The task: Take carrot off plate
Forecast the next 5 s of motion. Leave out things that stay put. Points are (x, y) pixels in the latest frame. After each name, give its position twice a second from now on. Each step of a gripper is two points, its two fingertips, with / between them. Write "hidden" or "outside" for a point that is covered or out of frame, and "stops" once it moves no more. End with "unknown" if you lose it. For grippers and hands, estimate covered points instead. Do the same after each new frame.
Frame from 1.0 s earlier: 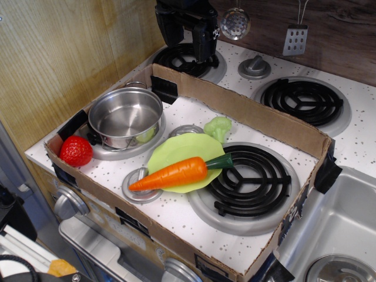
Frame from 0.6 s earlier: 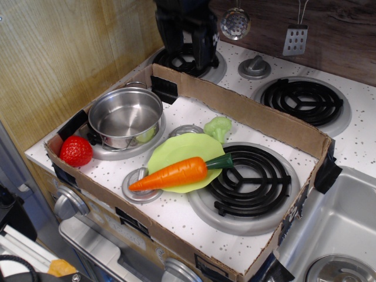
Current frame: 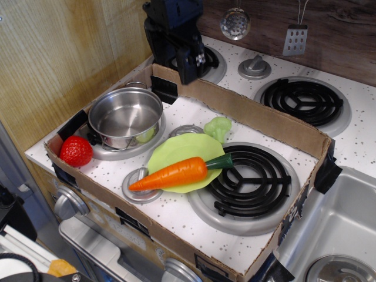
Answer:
orange toy carrot: (181, 173) (181, 173) (181, 173) (180, 172) (178, 170) (178, 170) (178, 168) (174, 140) (176, 86) (192, 79) (196, 81)
black robot gripper: (187, 83)/(163, 63) (188, 126)/(163, 104) (181, 148)/(159, 122) (178, 171)/(160, 146) (182, 185)/(163, 158) (187, 185)/(169, 161) (187, 181)/(172, 159) (182, 155)/(170, 133) (177, 102)/(172, 80) (182, 93)/(194, 73) (187, 94)/(199, 75)

